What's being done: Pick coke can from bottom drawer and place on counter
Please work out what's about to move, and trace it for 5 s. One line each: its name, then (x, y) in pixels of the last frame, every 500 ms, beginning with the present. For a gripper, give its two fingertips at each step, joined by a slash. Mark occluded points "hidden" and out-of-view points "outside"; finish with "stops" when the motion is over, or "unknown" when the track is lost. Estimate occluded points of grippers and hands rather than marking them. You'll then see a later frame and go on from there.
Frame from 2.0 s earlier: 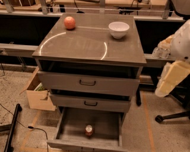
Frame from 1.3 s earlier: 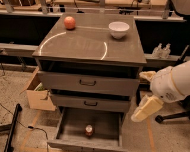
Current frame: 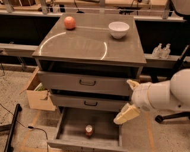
robot gripper with yellow fingers: (115, 122)/(127, 81) (109, 129)/(121, 93) (105, 136)/(115, 103) (102, 142)/(111, 110) (101, 141)/(110, 110) (100, 140)/(109, 112) (99, 141)/(107, 115) (99, 142)/(106, 118) (99, 142)/(106, 118) (96, 140)/(104, 118) (94, 139)/(102, 117)

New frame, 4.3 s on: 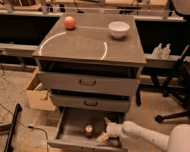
red coke can: (89, 131) (89, 131) (89, 131) (89, 131) (89, 131) (89, 129) (88, 129) (92, 126) (95, 124) (97, 123) (99, 123)
robot gripper with yellow fingers: (97, 141)/(105, 118) (95, 139)/(103, 117) (92, 138)/(100, 117) (89, 138)/(97, 117) (87, 136)/(93, 118) (86, 133)/(90, 122) (86, 132)/(89, 123) (88, 130)/(93, 121) (91, 128)/(97, 118) (94, 127)/(99, 117) (95, 127)/(101, 116)

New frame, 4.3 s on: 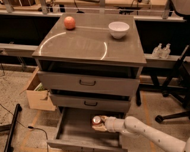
red coke can: (96, 123) (98, 123) (100, 123) (103, 121) (105, 114) (107, 107) (106, 104) (109, 90) (112, 74) (113, 58) (109, 47)
robot gripper with yellow fingers: (93, 127)/(98, 117) (95, 127)/(100, 116) (96, 127)/(103, 116) (98, 125)/(105, 113) (101, 118)/(108, 105) (102, 112)/(109, 98) (102, 109)/(109, 95) (104, 95)/(114, 80) (106, 79)/(117, 64) (107, 63)/(118, 49) (104, 51)/(113, 37)

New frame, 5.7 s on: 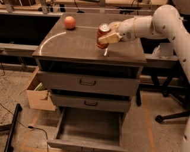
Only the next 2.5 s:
robot gripper with yellow fingers: (99, 40)/(107, 27) (98, 41)/(105, 27) (97, 41)/(104, 28) (98, 45)/(105, 28) (103, 49)/(114, 26) (108, 50)/(122, 26)

